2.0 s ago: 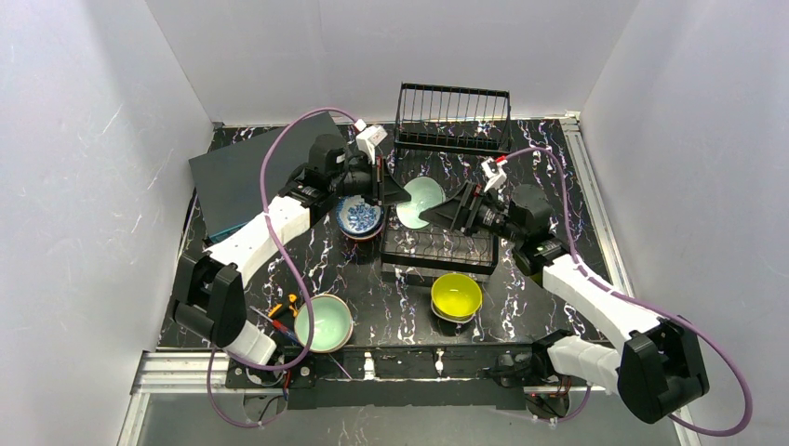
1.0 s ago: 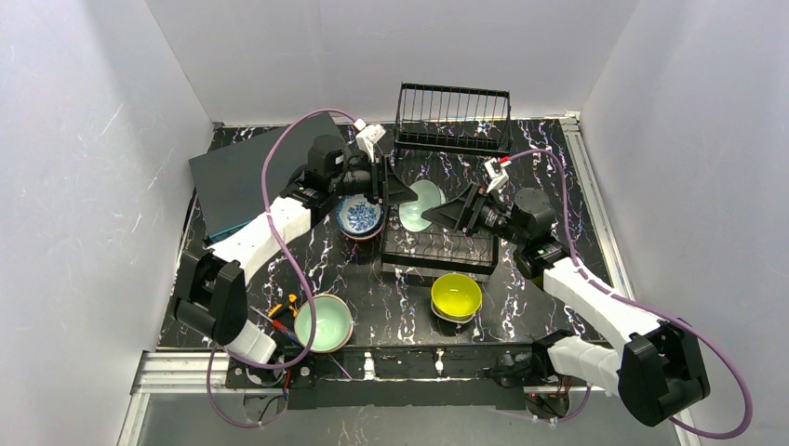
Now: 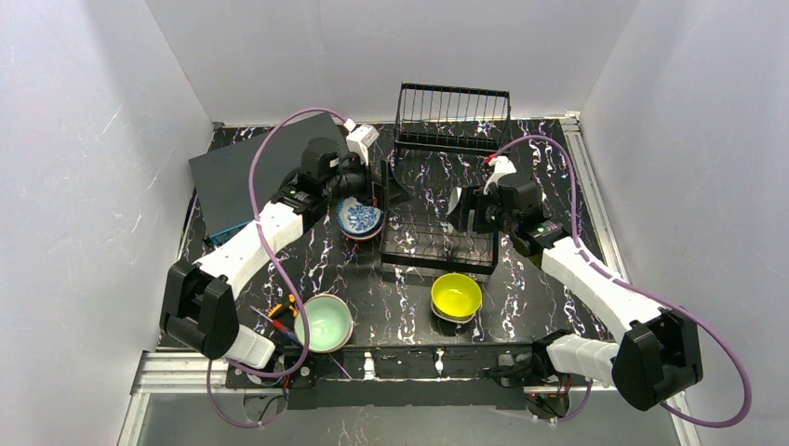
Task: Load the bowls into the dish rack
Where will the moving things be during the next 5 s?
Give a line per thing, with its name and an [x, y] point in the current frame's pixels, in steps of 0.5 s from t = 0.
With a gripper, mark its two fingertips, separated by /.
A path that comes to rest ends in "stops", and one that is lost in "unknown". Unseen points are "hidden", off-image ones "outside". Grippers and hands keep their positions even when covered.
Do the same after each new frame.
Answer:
small pale green bowl: [461, 208] hidden hidden hidden hidden hidden hidden hidden [475, 197] stops
robot's right gripper: [449, 216]/[474, 215] [458, 208]/[485, 206] [460, 206]/[486, 203] [464, 206]/[491, 204] [465, 199]/[492, 197] [464, 197]/[490, 194] [462, 195]/[489, 191] [464, 192]/[490, 192] [462, 194]/[492, 194] [463, 197]/[495, 196] [470, 190]/[497, 188]

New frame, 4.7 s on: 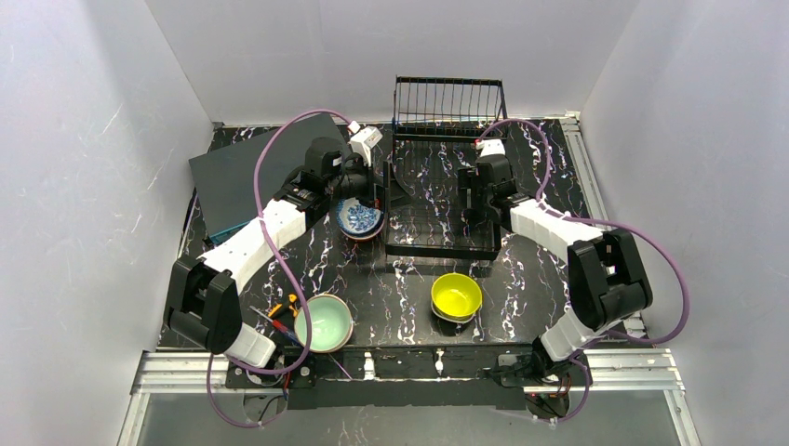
small pale green bowl: [476, 196] [476, 192] [474, 188] [469, 186] [470, 185] [469, 187] [457, 196] [434, 208] [423, 210] stops
robot's left gripper: [395, 195]/[415, 200] [395, 195]/[416, 201] [396, 195]/[416, 201] [396, 195]/[416, 201] [396, 195]/[416, 201] [396, 195]/[416, 201] [399, 199]/[420, 204] [403, 215]/[422, 217] [405, 215]/[406, 215] [410, 218]/[411, 219] [410, 211]/[411, 211]
robot's right gripper: [465, 195]/[495, 193] [470, 188]/[496, 186] [467, 182]/[493, 180] [461, 182]/[487, 179] [470, 182]/[494, 184] [483, 187]/[489, 188] [478, 194]/[478, 195] [443, 215]/[444, 215] [436, 213]/[441, 214] [429, 198]/[455, 200] [421, 200]/[439, 200]

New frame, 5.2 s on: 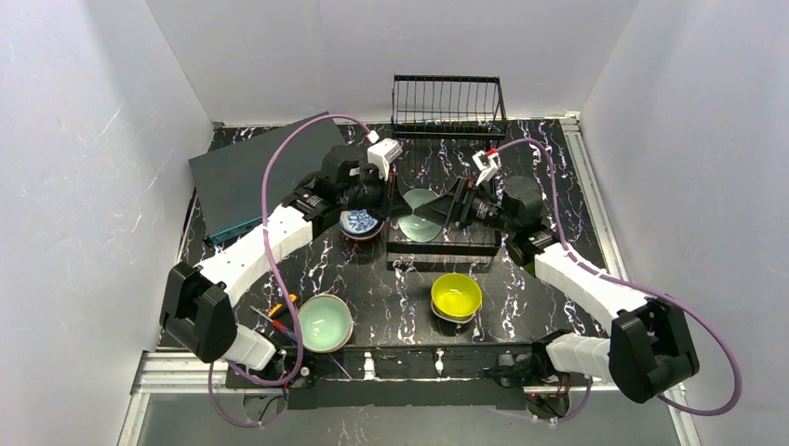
robot's left gripper: [411, 210]/[412, 211] [411, 210]/[412, 210] [411, 209]/[412, 210] [411, 207]/[412, 208] [407, 205]/[415, 208] [398, 201]/[417, 208] [408, 202]/[413, 204] [415, 207]/[416, 207] [410, 209]/[410, 209] [411, 206]/[412, 207] [414, 203]/[414, 203]

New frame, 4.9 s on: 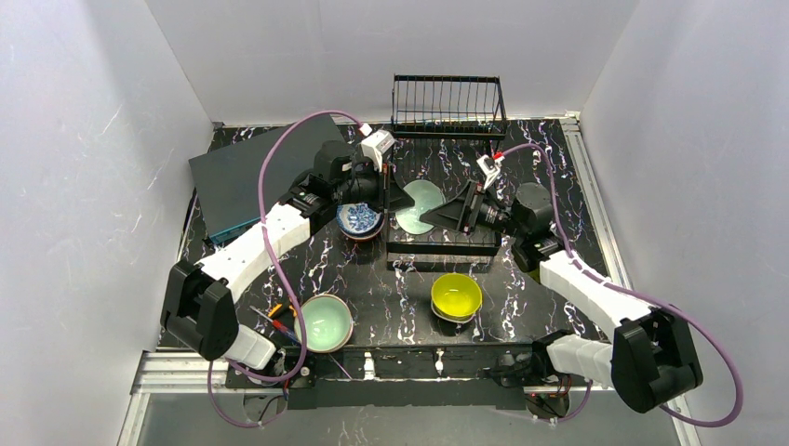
small pale green bowl: [419, 207] [420, 207] [422, 206] [434, 203] [456, 200] hidden hidden hidden hidden [462, 175] [462, 175]
robot's left gripper: [414, 202]/[414, 202] [414, 203]/[415, 203] [411, 202]/[416, 204] [396, 199]/[420, 205] stops
robot's right gripper: [421, 215]/[427, 217] [423, 214]/[430, 215] [423, 213]/[431, 213] [429, 207]/[448, 207] [448, 206]/[472, 202] [455, 198]/[481, 194] [454, 191]/[480, 187] [454, 187]/[480, 183] stops

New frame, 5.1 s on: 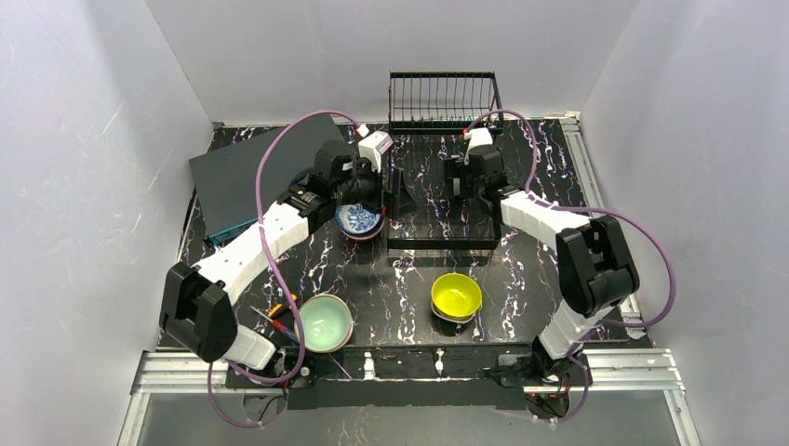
blue and white patterned bowl: [359, 216] [359, 216] [359, 216] [359, 216] [359, 216] [359, 216] [366, 203] stops
robot's left gripper: [396, 199]/[420, 207] [384, 195]/[413, 199] [370, 202]/[398, 204] [348, 194]/[374, 191] [341, 200]/[362, 195] [340, 202]/[358, 198] [350, 201]/[351, 201] [346, 198]/[347, 198] [345, 195]/[345, 195] [353, 195]/[353, 195] [353, 195]/[353, 195]
robot's right gripper: [449, 183]/[481, 179] [451, 190]/[484, 190] [448, 214]/[479, 215] [440, 226]/[468, 228] [439, 227]/[466, 229] [439, 227]/[466, 229] [439, 226]/[467, 228] [438, 221]/[465, 223] [434, 217]/[460, 219] [408, 213]/[428, 216] [378, 211]/[392, 214]

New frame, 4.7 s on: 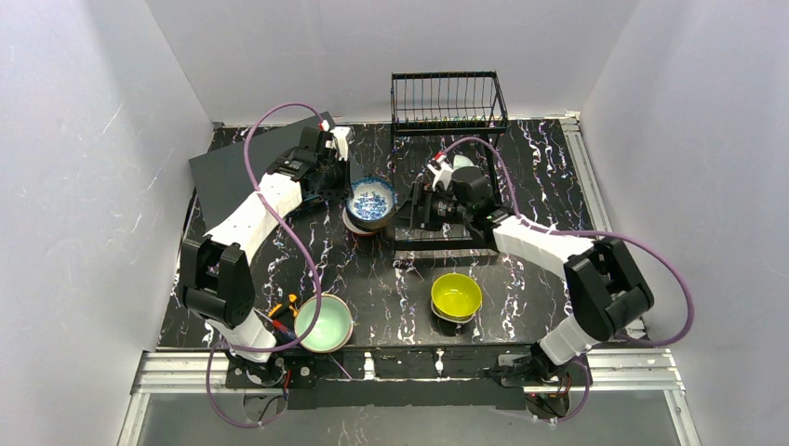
blue and white patterned bowl: [371, 201] [369, 198] [371, 196] [373, 194] [377, 191] [387, 188] [393, 188] [399, 188] stops
robot's left gripper: [352, 195]/[353, 195] [350, 194]/[351, 194] [352, 189]/[356, 189] [360, 186]/[367, 187] [364, 192]/[364, 192] [381, 192]/[381, 192] [391, 185]/[391, 185] [394, 186]/[394, 186] stops
robot's right gripper: [388, 221]/[405, 223] [379, 210]/[385, 213] [388, 205]/[388, 205] [392, 205]/[392, 205] [386, 199]/[399, 201] [396, 209]/[414, 209] [400, 211]/[413, 210] [398, 204]/[407, 203] stops

